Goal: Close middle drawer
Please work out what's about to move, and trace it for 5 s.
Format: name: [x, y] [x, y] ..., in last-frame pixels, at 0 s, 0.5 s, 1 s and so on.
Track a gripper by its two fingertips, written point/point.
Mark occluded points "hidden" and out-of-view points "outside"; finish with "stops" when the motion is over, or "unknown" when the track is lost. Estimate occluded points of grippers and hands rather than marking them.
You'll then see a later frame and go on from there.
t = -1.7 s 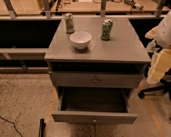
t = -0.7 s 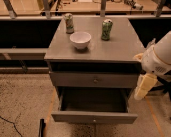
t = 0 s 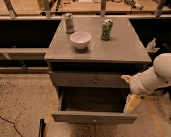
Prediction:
robot gripper: [121, 77]/[126, 112] [121, 81]/[124, 116] [118, 85]/[121, 119] [115, 89]/[118, 122] [112, 94]/[114, 125] [112, 95]/[113, 126] [112, 96]/[112, 126] [111, 97]/[110, 122] [109, 103]/[108, 119] [108, 107]/[107, 116] [107, 106]/[107, 113]

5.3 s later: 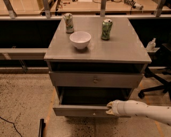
gray drawer with round knob: [94, 102] [94, 102] [94, 102] [94, 102] [94, 102] [94, 102] [94, 102] [94, 101] [94, 100] [94, 98] [94, 97]
robot gripper: [107, 106]/[106, 112] [106, 105]/[106, 109] [106, 105]/[106, 107] [109, 101]/[107, 118] [108, 107]/[106, 118] [106, 113]/[106, 115] [105, 113]/[104, 115] [105, 111]/[104, 112] [105, 109]/[104, 110] [105, 105]/[104, 107] [105, 103]/[104, 105]

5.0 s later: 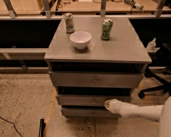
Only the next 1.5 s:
robot gripper: [105, 103]/[104, 105] [104, 101]/[104, 102] [107, 101]/[106, 103] [111, 103]/[110, 105]

